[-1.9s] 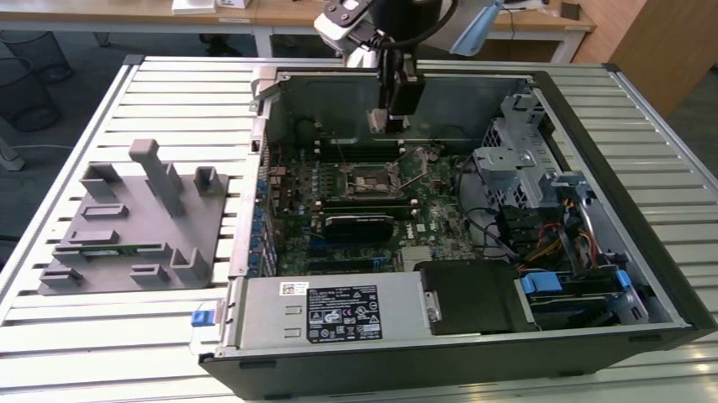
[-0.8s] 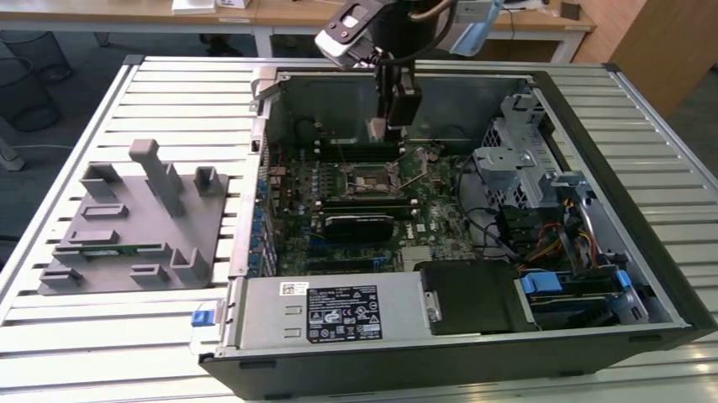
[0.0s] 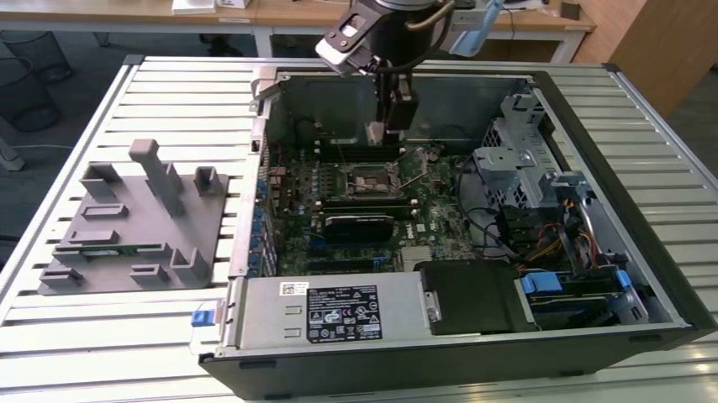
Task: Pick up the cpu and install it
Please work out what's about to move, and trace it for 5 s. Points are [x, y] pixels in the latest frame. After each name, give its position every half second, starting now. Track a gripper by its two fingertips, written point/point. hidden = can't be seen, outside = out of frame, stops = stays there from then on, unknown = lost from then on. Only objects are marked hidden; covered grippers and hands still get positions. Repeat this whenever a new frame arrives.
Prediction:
silver square CPU: [384, 133] [382, 136] [380, 140] [379, 143] [377, 145] [376, 148] [375, 150] [375, 151] stops
gripper: [388, 150]/[383, 130] [387, 151]/[382, 132] [386, 156]/[380, 136] [382, 160]/[377, 141] [380, 162]/[375, 143] [379, 165]/[375, 145] [379, 167]/[374, 148] [378, 169]/[374, 150] stops

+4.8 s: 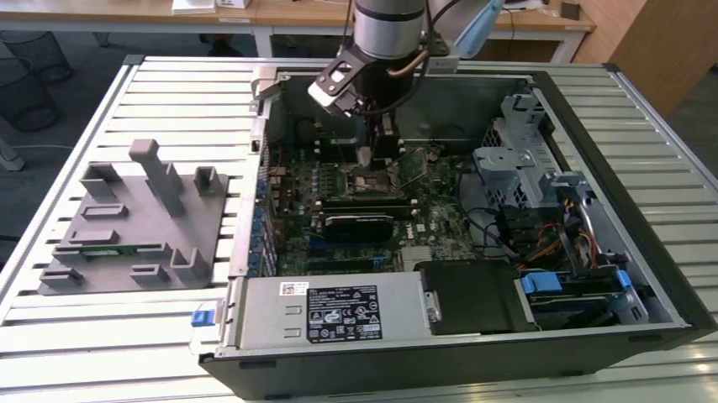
silver square CPU: [372, 156] [372, 157] [371, 159] [371, 160] [370, 162] [370, 165] [370, 168] [370, 171] stops
gripper: [376, 173]/[372, 154] [375, 175]/[371, 156] [375, 176]/[371, 157] [374, 178]/[370, 158] [374, 179]/[370, 160] [373, 182]/[369, 163] [373, 185]/[369, 166] [373, 187]/[369, 168] stops

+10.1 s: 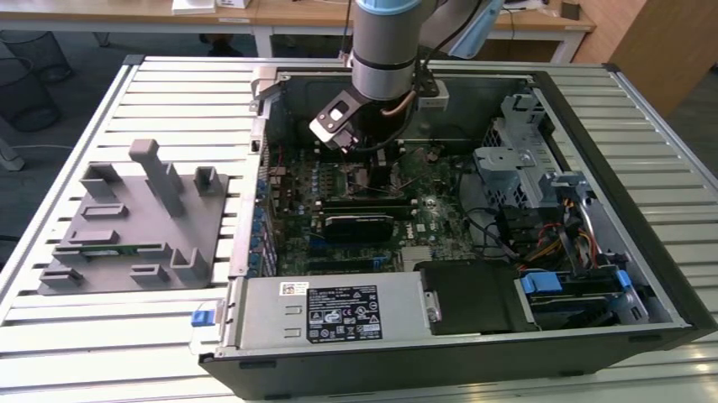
gripper: [373, 198]/[369, 176] [373, 198]/[369, 175] [373, 196]/[369, 174] [373, 194]/[370, 172] [372, 189]/[370, 176] [372, 183]/[371, 180] [372, 181]/[372, 180] stops

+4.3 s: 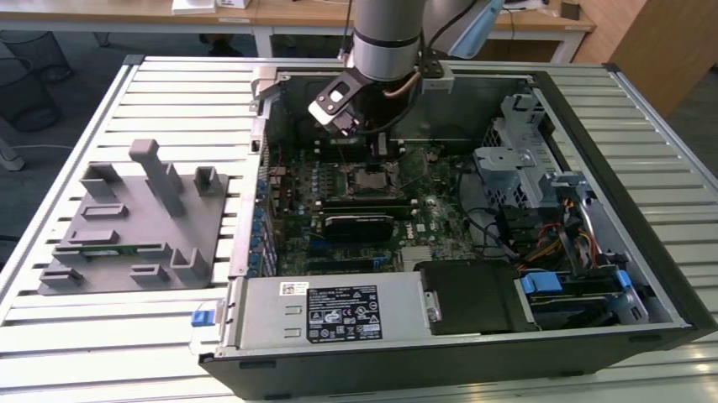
gripper: [372, 177]/[372, 177] [372, 176]/[372, 175] [371, 174]/[371, 174] [372, 173]/[372, 173] [372, 170]/[372, 170] [373, 165]/[372, 165] [373, 162]/[373, 162] stops

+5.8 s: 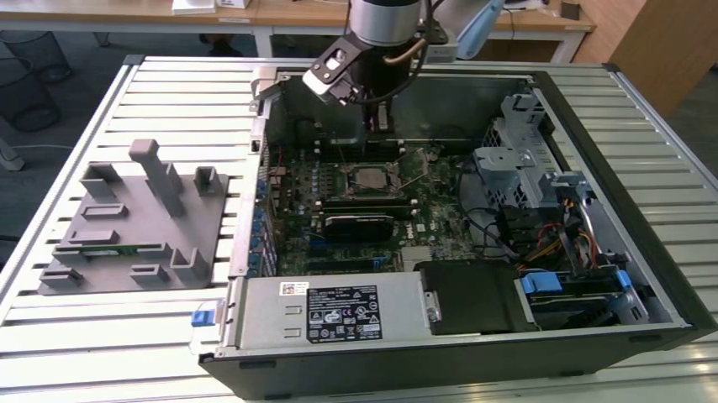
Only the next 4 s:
gripper: [371, 157]/[371, 157] [371, 160]/[371, 159] [375, 160]/[375, 160] [381, 160]/[381, 159] [387, 160]/[387, 159] [389, 157]/[389, 157] [392, 157]/[392, 157] [399, 157]/[399, 157] [405, 156]/[405, 156]

